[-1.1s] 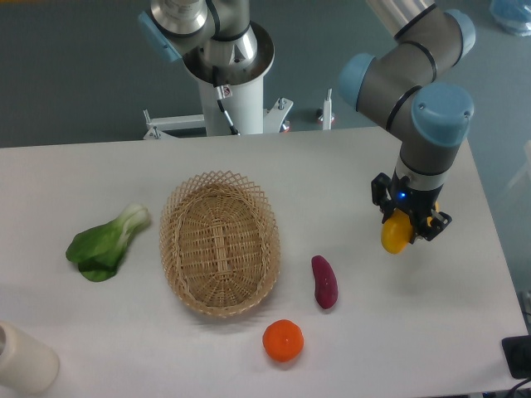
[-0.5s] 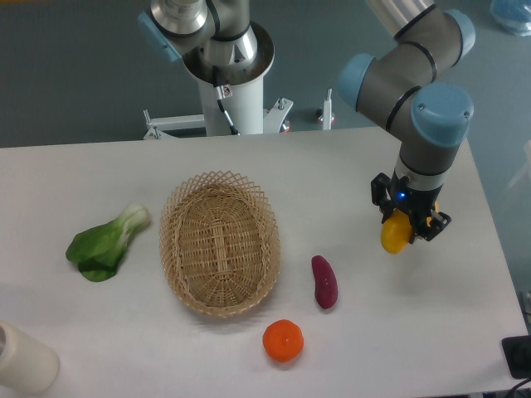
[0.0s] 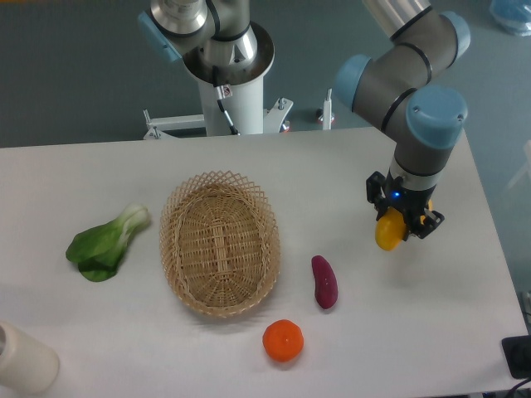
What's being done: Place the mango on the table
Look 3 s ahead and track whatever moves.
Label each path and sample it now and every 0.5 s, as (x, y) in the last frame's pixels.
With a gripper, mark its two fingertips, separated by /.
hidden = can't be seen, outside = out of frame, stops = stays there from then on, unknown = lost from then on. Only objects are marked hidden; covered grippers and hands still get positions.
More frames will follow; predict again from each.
yellow mango: (402, 224) (377, 207) (351, 193) (331, 194) (324, 201) stops
gripper: (394, 233)/(382, 224) (369, 215)/(359, 206) (344, 201)/(334, 190) (331, 201)/(312, 180) (360, 212)/(330, 184) (394, 224)/(362, 196) (423, 238)/(388, 207)

